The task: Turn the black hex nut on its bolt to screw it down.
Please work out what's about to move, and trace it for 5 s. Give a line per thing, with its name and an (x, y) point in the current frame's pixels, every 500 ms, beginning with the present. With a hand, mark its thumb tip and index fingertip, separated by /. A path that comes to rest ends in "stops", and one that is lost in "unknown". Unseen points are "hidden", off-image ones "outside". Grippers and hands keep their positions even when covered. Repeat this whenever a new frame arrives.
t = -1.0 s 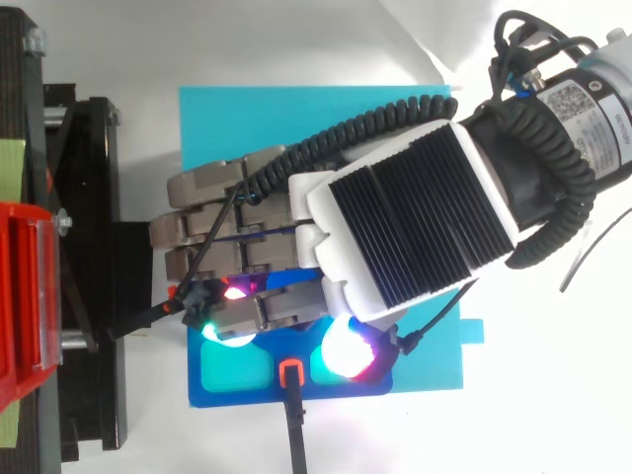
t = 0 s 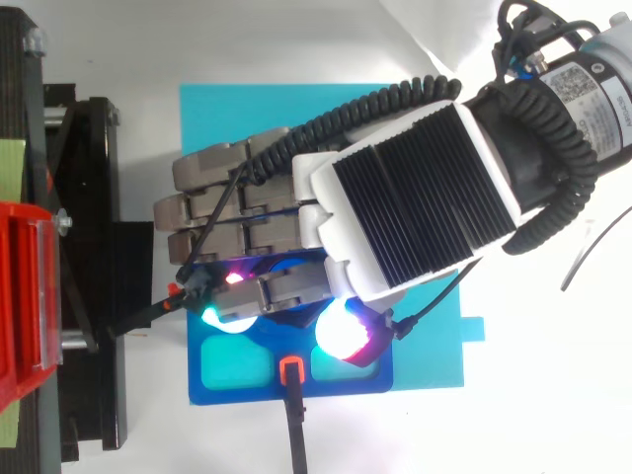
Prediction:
five-fingered robot hand: (336, 329)/(232, 306) (337, 329)/(232, 306) (359, 359)/(231, 309) (357, 401)/(210, 331) (472, 344)/(317, 277) (586, 287)/(423, 223) (630, 256)/(529, 188) (630, 234)/(590, 158) (630, 216)/(590, 137) (630, 228)/(597, 149) (630, 230)/(598, 152)

